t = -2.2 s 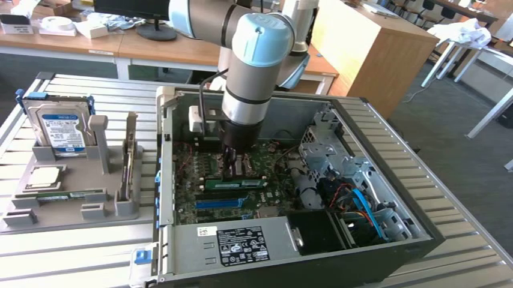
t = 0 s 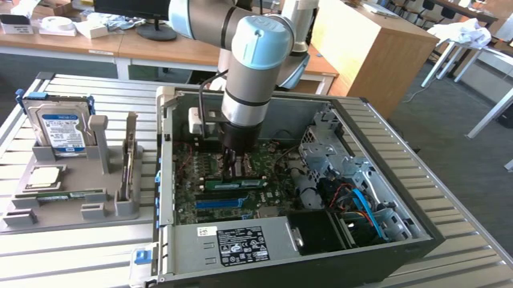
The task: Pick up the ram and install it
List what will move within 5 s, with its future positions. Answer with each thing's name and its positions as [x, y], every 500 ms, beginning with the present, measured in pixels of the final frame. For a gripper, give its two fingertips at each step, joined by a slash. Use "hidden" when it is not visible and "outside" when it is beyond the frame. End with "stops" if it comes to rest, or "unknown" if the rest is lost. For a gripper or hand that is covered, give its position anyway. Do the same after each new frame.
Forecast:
gripper: [226, 183]/[226, 183] [226, 183]/[226, 183] [226, 183]/[226, 183] [226, 184]/[226, 184] [226, 184]/[226, 184] [226, 182]/[226, 182] [227, 177]/[227, 177] [230, 164]/[230, 164] [232, 155]/[232, 155] [234, 148]/[234, 148] [235, 144]/[235, 144]

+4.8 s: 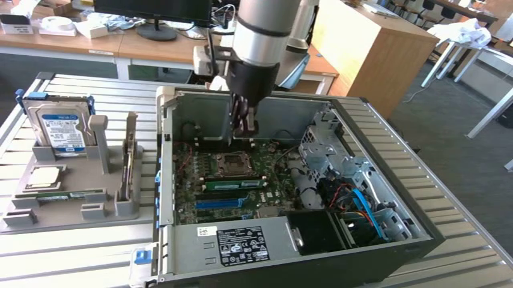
gripper: [234, 145]/[234, 145] [235, 144]/[235, 144] [239, 144]/[239, 144] [244, 144]/[244, 144] [250, 144]/[250, 144] stops

